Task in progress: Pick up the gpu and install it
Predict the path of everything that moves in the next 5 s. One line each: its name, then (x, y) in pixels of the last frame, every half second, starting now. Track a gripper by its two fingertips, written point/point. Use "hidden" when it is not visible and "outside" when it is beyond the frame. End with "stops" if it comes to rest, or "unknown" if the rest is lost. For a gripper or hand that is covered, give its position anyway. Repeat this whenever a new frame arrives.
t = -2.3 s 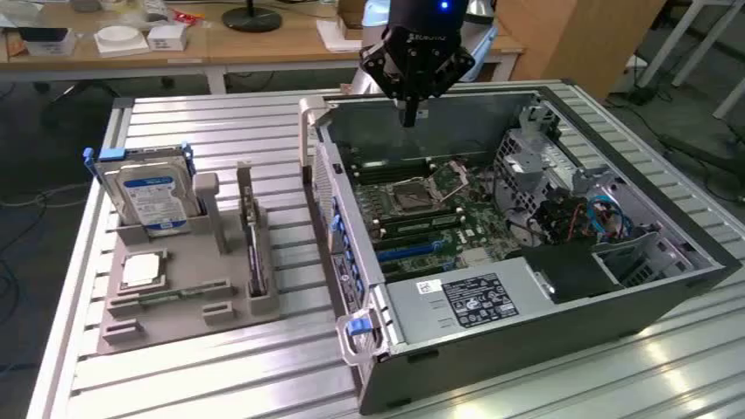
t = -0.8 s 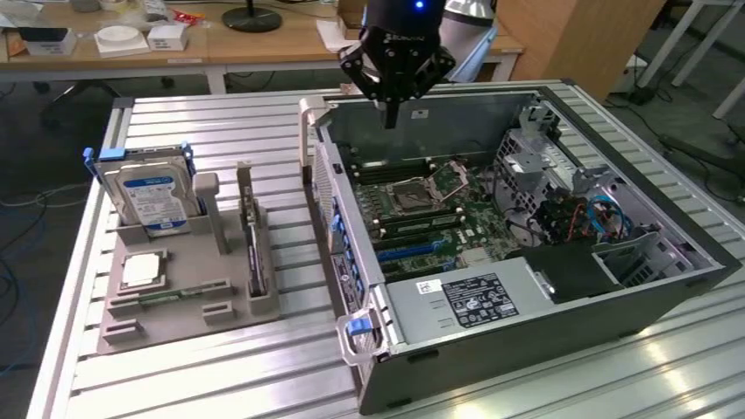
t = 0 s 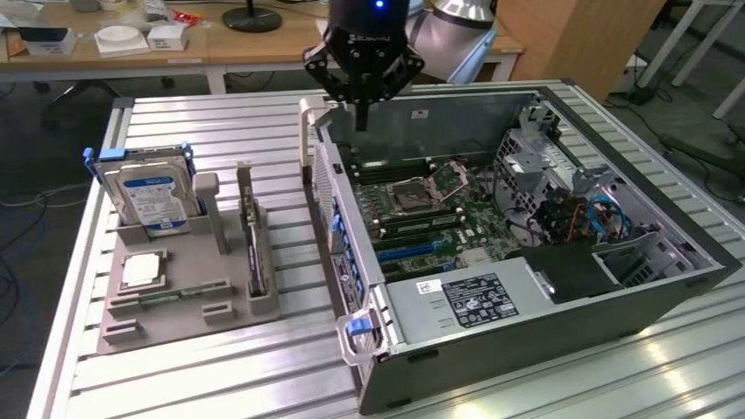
gripper: (360, 126)/(359, 126) (341, 128)/(341, 128) (322, 131)/(322, 131) (303, 133)/(302, 133) (283, 135)/(283, 135) (263, 138)/(262, 138) (244, 140)/(244, 140) (234, 141)/(234, 141) (234, 141)/(234, 141) (240, 141)/(228, 142) (248, 140)/(219, 142)

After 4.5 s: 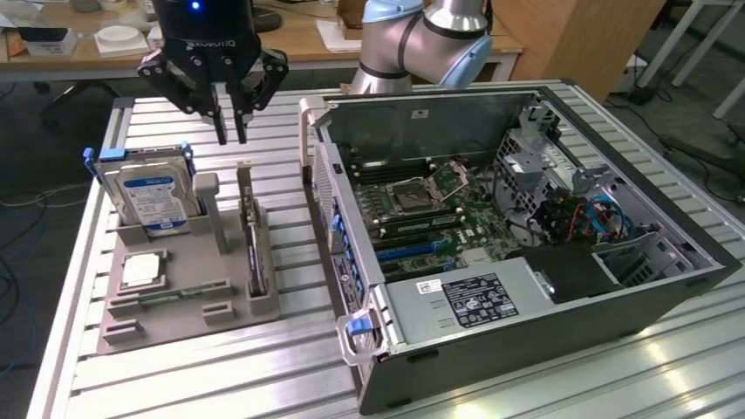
gripper: (240, 141)/(228, 142) (248, 140)/(219, 142) (253, 139)/(213, 142) (255, 143)/(209, 148) (257, 154)/(211, 160) (259, 169)/(213, 176) (260, 175)/(214, 182) (261, 181)/(216, 188) (261, 187)/(218, 193) (262, 192)/(219, 199) (263, 198)/(221, 204)

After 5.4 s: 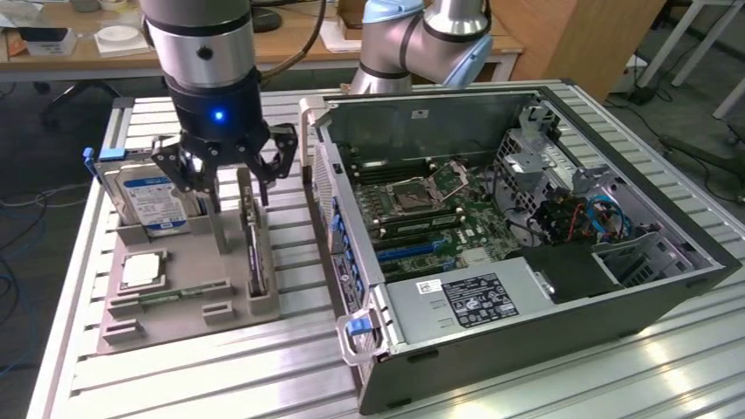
gripper: (264, 202)/(222, 209) (265, 208)/(223, 215) (266, 213)/(225, 220) (267, 218)/(226, 225) (267, 223)/(227, 231) (268, 228)/(229, 235) (269, 231)/(230, 239) (269, 235)/(231, 243) (270, 240)/(232, 247) (271, 244)/(233, 251) (271, 247)/(234, 255)

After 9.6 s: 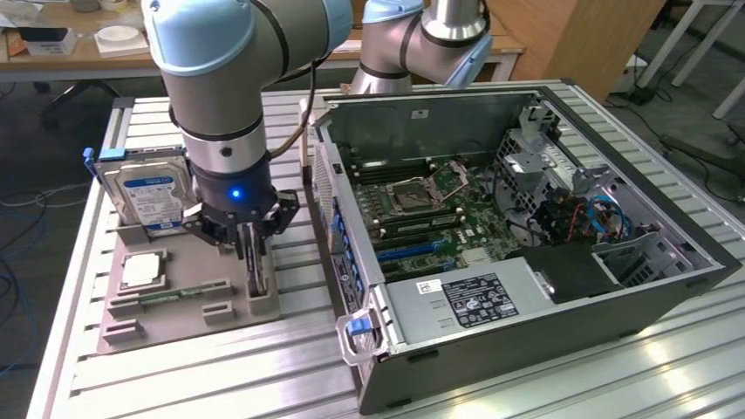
graphics card: (251, 235) (251, 235) (251, 235) (251, 235) (251, 235) (251, 235) (251, 235) (251, 234) (250, 230) (248, 223) (246, 214)
gripper: (264, 250)/(244, 254) (264, 250)/(245, 254) (264, 250)/(245, 254) (265, 250)/(245, 254) (264, 251)/(246, 254) (261, 251)/(248, 254) (261, 251)/(248, 254) (261, 251)/(248, 253) (260, 246)/(247, 248) (258, 236)/(245, 239) (256, 227)/(243, 229)

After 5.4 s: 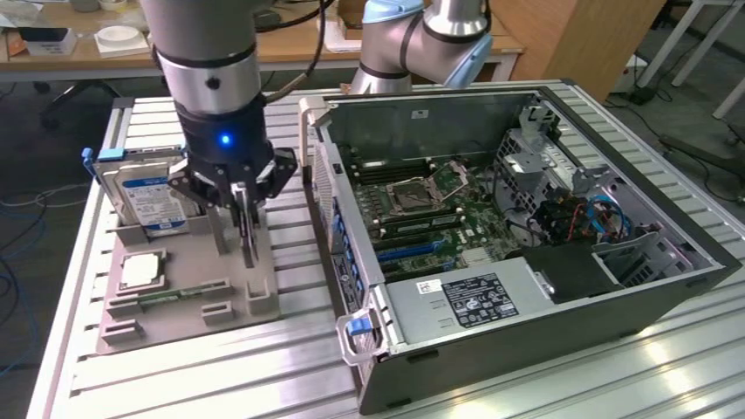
graphics card: (244, 206) (242, 194) (240, 182) (237, 170) (235, 158) (232, 142) (228, 122) (231, 110) (245, 109) (258, 108) (271, 107)
gripper: (255, 219)/(241, 221) (253, 209)/(238, 211) (250, 196)/(235, 199) (248, 183)/(232, 185) (245, 168)/(228, 170) (241, 152)/(224, 154) (238, 134)/(220, 137) (235, 121)/(217, 123) (245, 120)/(227, 122) (266, 118)/(249, 120) (276, 118)/(258, 119)

